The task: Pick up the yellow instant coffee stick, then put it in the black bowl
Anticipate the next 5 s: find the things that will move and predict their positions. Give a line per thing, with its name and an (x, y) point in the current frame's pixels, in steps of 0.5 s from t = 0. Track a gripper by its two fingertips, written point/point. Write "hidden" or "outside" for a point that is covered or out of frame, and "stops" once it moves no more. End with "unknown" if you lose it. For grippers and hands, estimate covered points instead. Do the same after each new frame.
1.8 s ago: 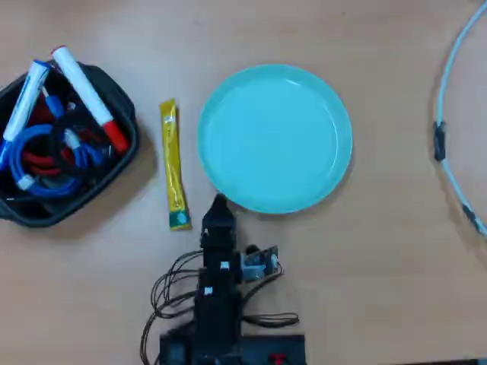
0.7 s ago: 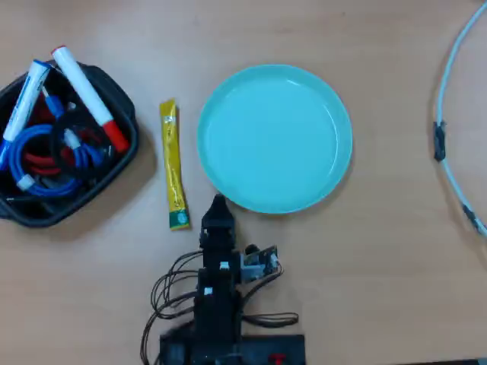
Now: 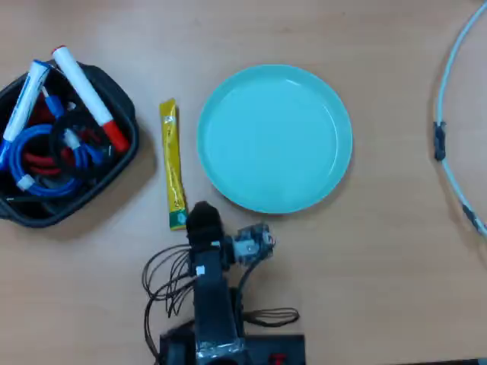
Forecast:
yellow instant coffee stick: (174, 165) (174, 165) (174, 165) (174, 165) (174, 165) (173, 165) (173, 165) (172, 167) (170, 167) (159, 158) (127, 156)
gripper: (198, 204)/(204, 227) (169, 177)/(190, 193) (148, 164)/(174, 170) (144, 181)/(170, 181) (144, 179)/(169, 180) (144, 176)/(168, 176) (163, 178)/(167, 178) (162, 179)/(166, 180) (159, 181)/(162, 181) (154, 172)/(158, 172) (115, 160)/(119, 160)

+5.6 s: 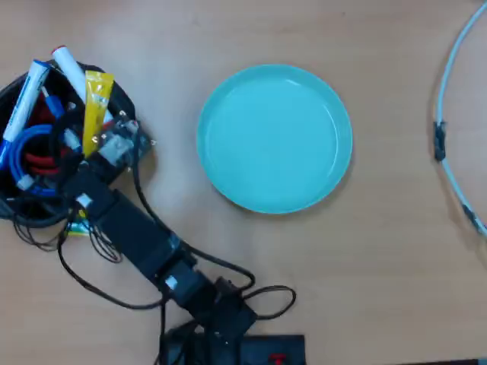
yellow instant coffee stick: (89, 154) (66, 151) (56, 151) (56, 153) (59, 161) (70, 166) stops
gripper: (75, 168)/(79, 168) (37, 158)/(42, 159) (31, 157)/(35, 158) (19, 151)/(38, 158) (42, 148)/(71, 159) (55, 143)/(84, 155) (74, 128)/(102, 144) (132, 110)/(146, 136) (172, 130)/(182, 156) (192, 164)/(199, 191) (204, 196)/(207, 221)

